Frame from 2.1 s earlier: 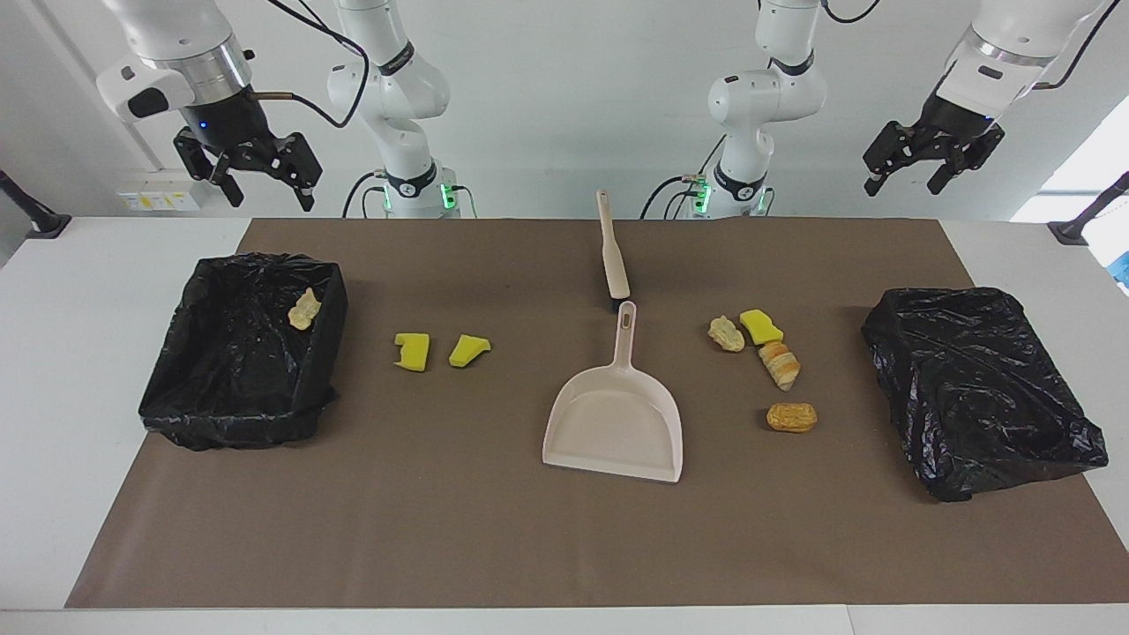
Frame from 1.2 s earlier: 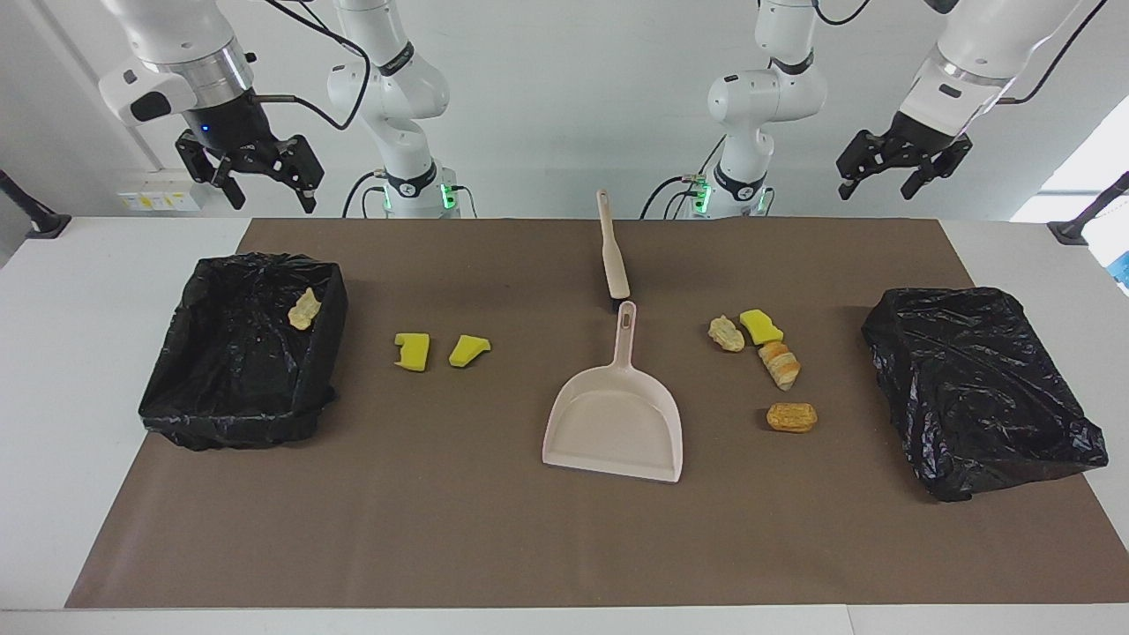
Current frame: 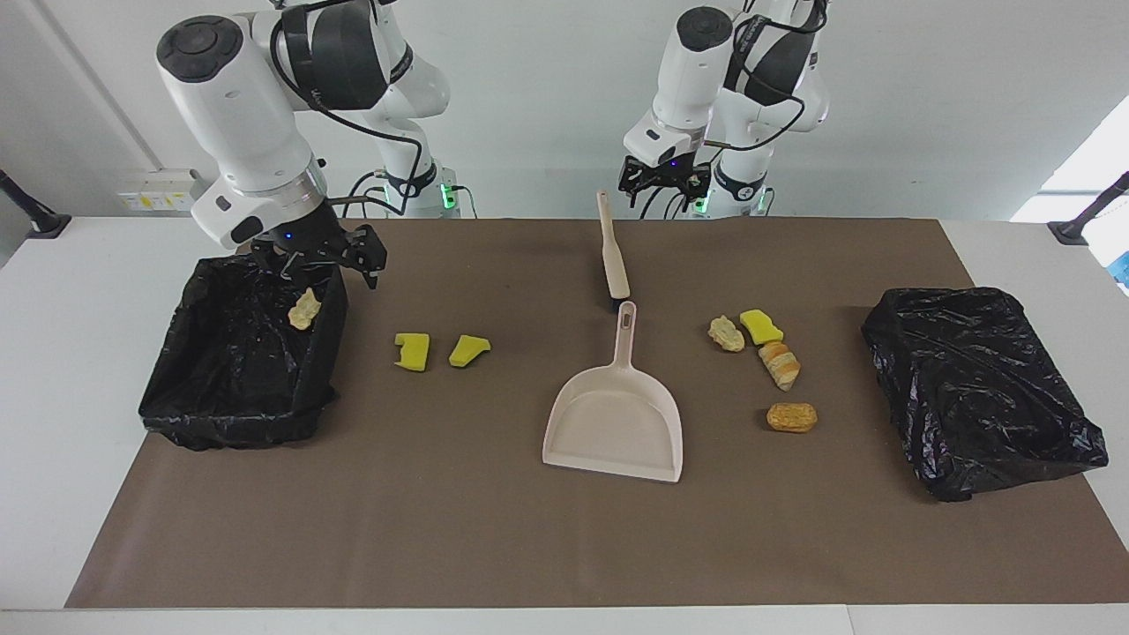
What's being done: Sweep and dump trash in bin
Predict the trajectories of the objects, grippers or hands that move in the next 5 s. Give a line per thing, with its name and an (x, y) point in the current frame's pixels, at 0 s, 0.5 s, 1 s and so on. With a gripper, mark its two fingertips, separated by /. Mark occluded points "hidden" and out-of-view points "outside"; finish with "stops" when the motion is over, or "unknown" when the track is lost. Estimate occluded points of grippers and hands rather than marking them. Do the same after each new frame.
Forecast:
beige hand brush: (612, 256) (612, 256) (612, 256) (616, 256) (642, 260) (718, 275) (820, 306) (848, 340) (841, 347) (832, 345) (809, 337)
robot's left gripper: (633, 205)/(680, 209) (594, 220)/(635, 222) (587, 225)/(627, 225) (602, 226)/(620, 226) (628, 227)/(639, 227) (704, 230)/(717, 230) (816, 258)/(829, 258) (835, 299)/(848, 299) (821, 305)/(834, 304) (816, 302)/(829, 302) (785, 300)/(797, 298)
robot's right gripper: (308, 287)/(371, 285) (361, 310)/(421, 307) (392, 316)/(450, 313) (392, 316)/(450, 313) (393, 318)/(450, 316) (462, 337)/(516, 339) (559, 330)/(609, 338) (603, 328)/(651, 335) (608, 340)/(632, 343) (617, 334)/(634, 336) (574, 311)/(591, 308)

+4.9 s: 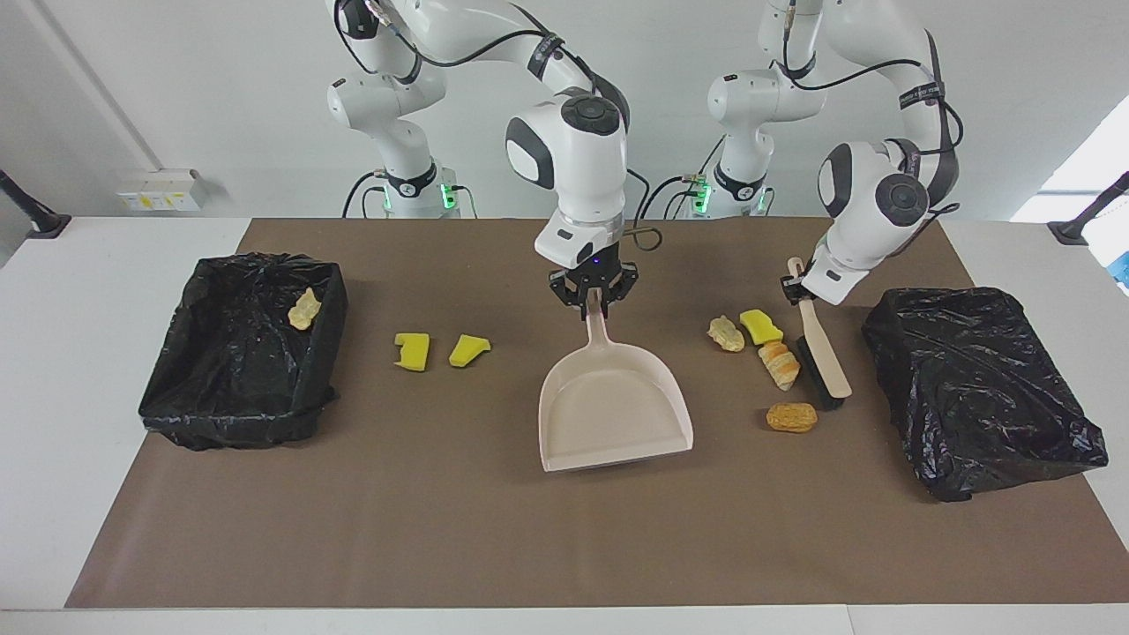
beige dustpan: (612, 392) (596, 385) (581, 362) (577, 346) stops
beige hand brush: (819, 340) (771, 325) (786, 312) (741, 300) (687, 288) (670, 286) (729, 304) (827, 369) (834, 408) (744, 375) (690, 338)
yellow and green sponge piece: (760, 326) (729, 321) (723, 321) (704, 317) (669, 314) (645, 302) (652, 298) stops
pale lumpy pastry piece: (725, 333) (715, 339) (711, 337) (692, 335) (660, 332) (642, 328) (657, 323) (653, 321) (653, 321) (652, 319) (646, 312)
striped croissant: (778, 363) (748, 363) (746, 363) (723, 366) (694, 370) (677, 372) (677, 372) (677, 372) (677, 372) (671, 368) (638, 345)
golden brown bread roll: (792, 416) (792, 416) (792, 416) (792, 416) (792, 416) (792, 416) (792, 416) (792, 416) (790, 416) (719, 410) (672, 394)
robot's left gripper: (793, 302)/(805, 301) (746, 288)/(757, 286) (757, 276)/(768, 273) (725, 258)/(736, 256) (667, 256)/(678, 256) (617, 238)/(628, 238) (695, 263)/(707, 262) (801, 323)/(814, 322) (816, 370)/(830, 370) (728, 330)/(740, 331) (657, 291)/(669, 292)
robot's right gripper: (583, 317)/(601, 315) (535, 323)/(548, 314) (512, 334)/(518, 321) (510, 328)/(511, 314) (516, 333)/(518, 319) stops

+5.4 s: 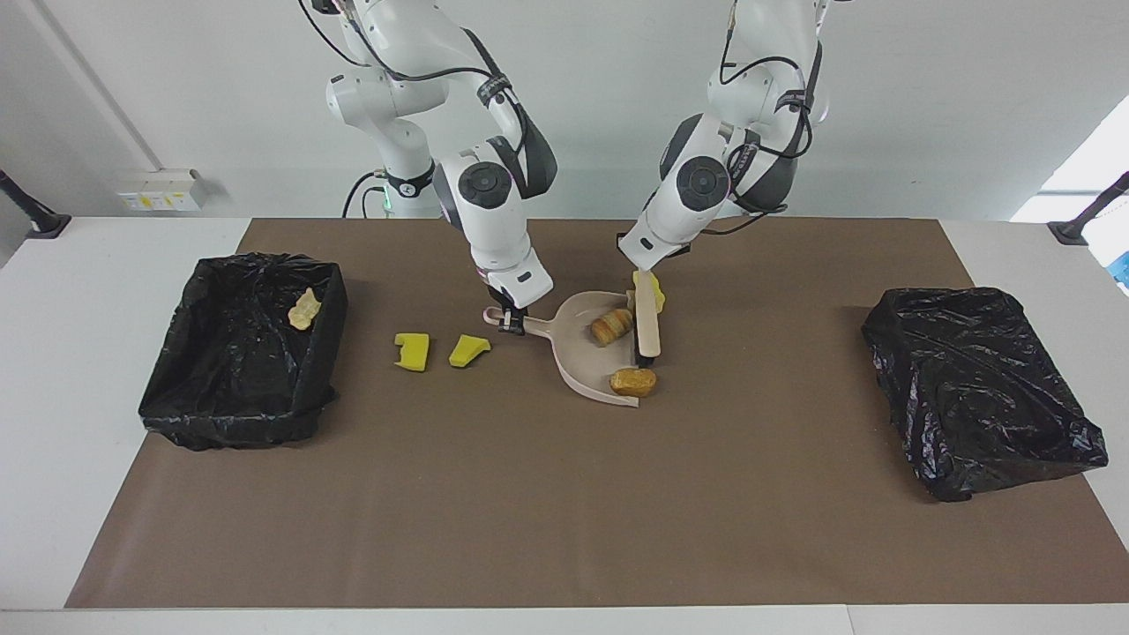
beige dustpan: (584, 344) (584, 344) (580, 335) (576, 330) (569, 327) (555, 323) (564, 324) (579, 331) stops
beige hand brush: (646, 307) (696, 293) (707, 270) (680, 270) (670, 265) (665, 259) (645, 269) (626, 278) (662, 285) (691, 291) (671, 259)
yellow and green sponge piece: (651, 293) (646, 282) (646, 281) (642, 280) (639, 279) (638, 277) (629, 280) (630, 290) (641, 306) stops
pale lumpy pastry piece: (642, 305) (647, 305) (646, 302) (643, 303) (642, 302) (641, 300) (629, 303) (607, 310) (618, 315) stops
striped croissant: (610, 326) (614, 326) (605, 318) (599, 311) (590, 308) (575, 305) (588, 308) (576, 317) stops
golden brown bread roll: (633, 381) (637, 383) (640, 369) (637, 359) (630, 354) (623, 349) (626, 348) (638, 357) stops
robot's left gripper: (636, 258)/(648, 259) (669, 254)/(680, 249) (671, 238)/(680, 232) (634, 241)/(642, 235) (632, 234)/(641, 228) (633, 226)/(642, 221) (616, 237)/(626, 234) (606, 242)/(617, 241) (643, 245)/(655, 245) (668, 253)/(679, 251) (641, 220)/(650, 215)
robot's right gripper: (520, 334)/(523, 321) (520, 334)/(524, 320) (517, 336)/(518, 322) (508, 337)/(508, 323) (507, 336)/(507, 322) (491, 328)/(490, 315) (501, 323)/(502, 309) (517, 325)/(519, 313) stops

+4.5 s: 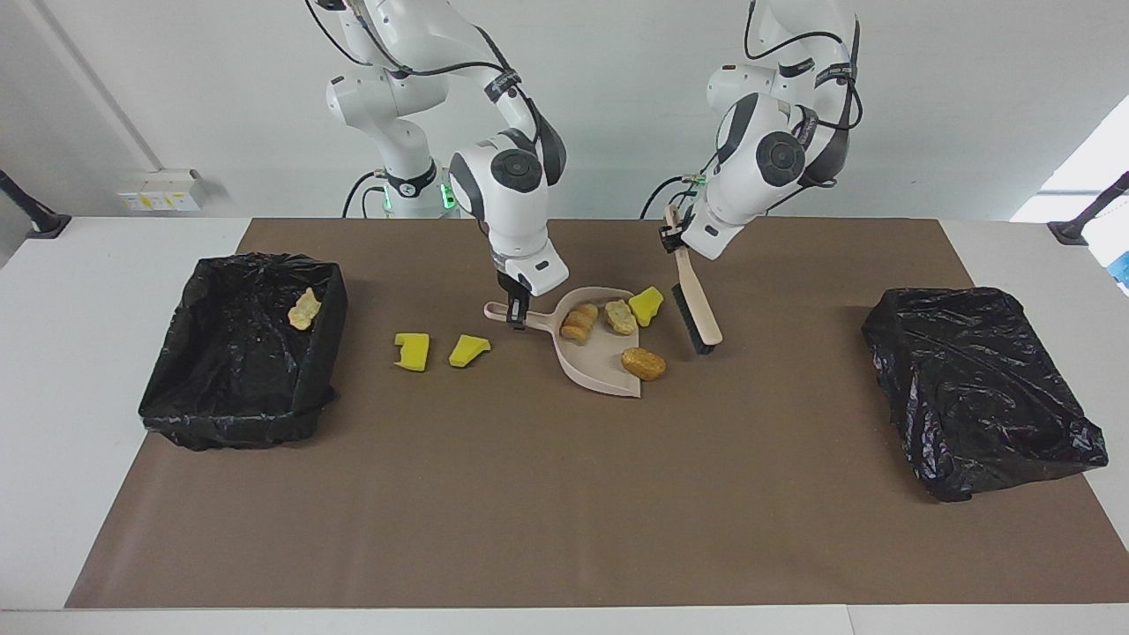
beige hand brush: (693, 291) (669, 256) (650, 262) (633, 278) (672, 298) (692, 330) (664, 321) (641, 304) (650, 305) (687, 302) (733, 304)
yellow and green sponge piece: (646, 305) (646, 305) (637, 308) (622, 328) (631, 333) (633, 333) (625, 328) (618, 322) (622, 326) (632, 330) (638, 333)
pale lumpy pastry piece: (619, 317) (619, 317) (613, 319) (593, 328) (589, 331) (589, 332) (589, 332) (589, 333) (593, 335) stops
golden brown bread roll: (644, 363) (644, 363) (644, 363) (642, 363) (642, 363) (642, 363) (629, 361) (617, 360) (615, 364) stops
robot's left gripper: (669, 249)/(680, 247) (637, 220)/(646, 215) (621, 231)/(631, 228) (608, 245)/(618, 243) (650, 252)/(662, 252) (688, 295)/(701, 295) (648, 285)/(660, 285) (621, 264)/(632, 263) (626, 268)/(638, 267) (657, 257)/(670, 257) (714, 257)/(727, 257)

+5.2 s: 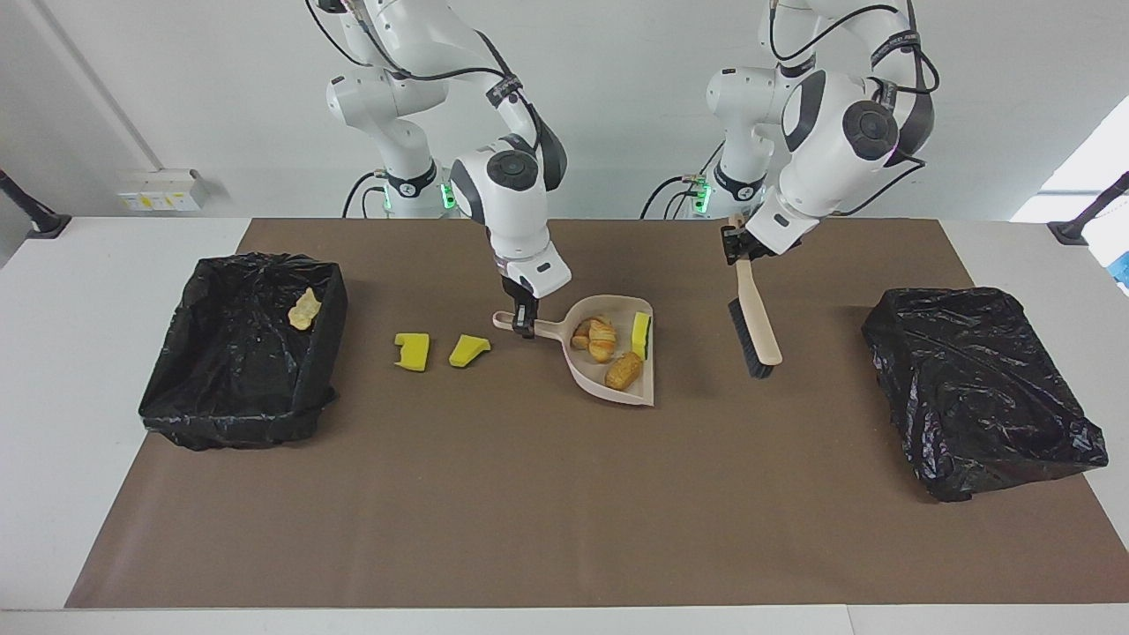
beige dustpan: (596, 346) (565, 320) (473, 305) (350, 303) (231, 302) (197, 315) (171, 285) (179, 268) (262, 304) (371, 357) (478, 406)
beige hand brush: (751, 307) (767, 312) (690, 305) (611, 288) (602, 289) stops
yellow and green sponge piece: (640, 333) (612, 305) (521, 290) (399, 288) (285, 289) (287, 341) (295, 349) (295, 349) (295, 349) hidden (295, 349)
pale lumpy pastry piece: (602, 339) (572, 312) (476, 298) (356, 296) (241, 295) (233, 320) (266, 343) (259, 356) stops
striped croissant: (587, 333) (556, 307) (461, 295) (342, 293) (225, 289) (210, 301) (256, 317) (252, 328) hidden (254, 328) (254, 328)
golden brown bread roll: (623, 370) (596, 349) (499, 337) (371, 335) (247, 332) (218, 355) (262, 387) stops
robot's left gripper: (733, 262)/(746, 262) (748, 266)/(761, 266) (677, 264)/(689, 264) (598, 252)/(610, 251) (588, 256)/(599, 256) (584, 257)/(599, 256) (603, 269)/(646, 264) (711, 285)/(756, 283) (795, 281)/(845, 284) (848, 228)/(906, 232) (862, 179)/(924, 183)
robot's right gripper: (530, 337)/(533, 325) (488, 317)/(491, 302) (386, 306)/(390, 289) (258, 302)/(264, 286) (124, 284)/(134, 269) (87, 277)/(98, 262) (65, 235)/(78, 220) (70, 211)/(85, 197) (160, 251)/(175, 239) (301, 295)/(318, 284) (431, 336)/(450, 330)

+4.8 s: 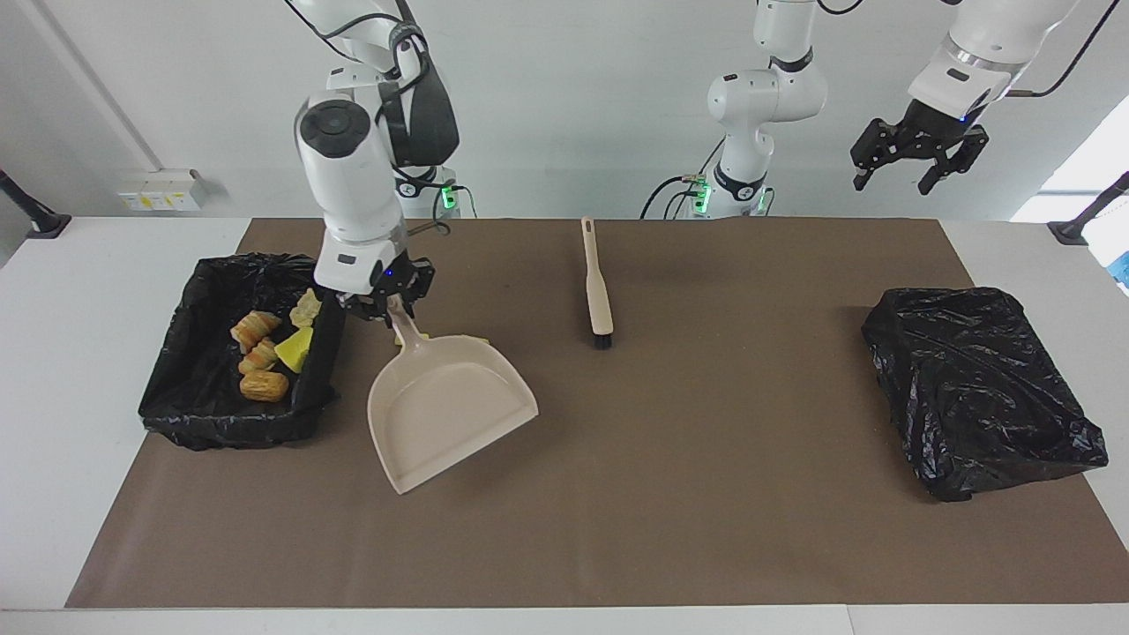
beige dustpan: (444, 399) (544, 421) (598, 440) (607, 448) stops
robot's left gripper: (862, 186)/(923, 189) (863, 181)/(924, 184) (862, 181)/(923, 184) (863, 180)/(924, 184) (861, 180)/(921, 183) (861, 193)/(924, 197) (824, 286)/(883, 284) (704, 317)/(762, 325) (614, 351)/(668, 360) (580, 362)/(631, 369) (571, 365)/(620, 370)
robot's right gripper: (392, 325)/(410, 317) (510, 342)/(528, 339) (591, 372)/(607, 371) (560, 372)/(605, 371) (480, 349)/(537, 343) (359, 311)/(424, 302) (264, 283)/(336, 281) (227, 224)/(297, 227) (249, 203)/(313, 205) stops

